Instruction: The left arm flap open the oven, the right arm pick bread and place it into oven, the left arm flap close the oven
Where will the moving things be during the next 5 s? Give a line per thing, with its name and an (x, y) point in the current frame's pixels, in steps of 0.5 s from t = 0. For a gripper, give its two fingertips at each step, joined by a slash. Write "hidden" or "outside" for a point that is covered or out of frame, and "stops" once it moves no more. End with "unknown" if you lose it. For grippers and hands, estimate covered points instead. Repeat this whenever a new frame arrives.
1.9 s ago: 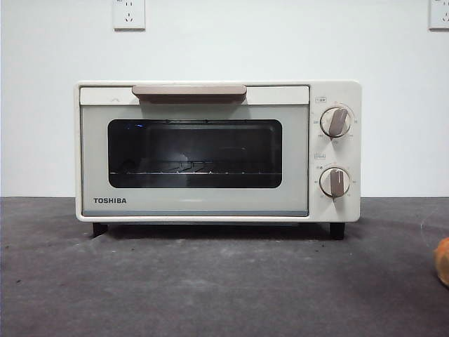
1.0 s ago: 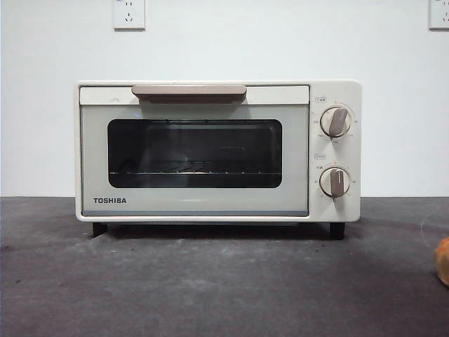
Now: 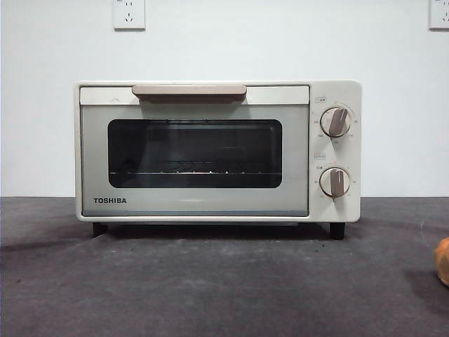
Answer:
golden bread roll: (444, 262) (444, 262) (444, 262) (444, 262) (444, 262) (444, 262) hidden (431, 156) hidden hidden hidden
left gripper: outside outside outside outside outside outside outside outside (131, 22)/(137, 16) (160, 61)/(165, 56) (170, 80)/(176, 76)
right gripper: outside outside outside outside outside outside (441, 281)/(448, 271) (434, 188)/(444, 179) outside outside outside

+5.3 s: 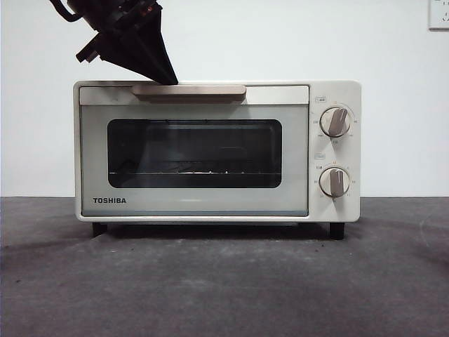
golden bread roll: hidden hidden hidden hidden hidden hidden (290, 79) (227, 140) (236, 146) (234, 162) (234, 162)
oven door with window and brown handle: (194, 150) (192, 151) (188, 160) (182, 186) (180, 219) (181, 238) stops
left gripper: (172, 86)/(177, 83) (169, 96)/(175, 91) (158, 126)/(164, 120) (128, 187)/(135, 180) (104, 229)/(112, 221) (76, 164)/(85, 156) (55, 79)/(64, 71) outside outside outside outside
right gripper: outside outside outside outside outside outside (274, 53)/(315, 88) (219, 120)/(249, 140) (225, 131)/(255, 148) (209, 135)/(259, 160) (230, 95)/(289, 124)

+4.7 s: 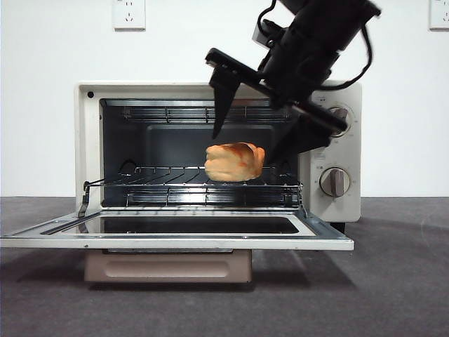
oven door with window and brown handle: (181, 238) (181, 238) (181, 238) (181, 237) (182, 234) (184, 195) (191, 158) (195, 150) stops
left gripper: outside outside (35, 124)/(44, 117) outside (6, 264)/(14, 256) (26, 213)/(32, 207) (64, 120)/(68, 115) (58, 60)/(61, 55) outside outside outside
right gripper: (214, 138)/(267, 163) (239, 69)/(302, 101) outside outside outside outside outside outside outside outside outside

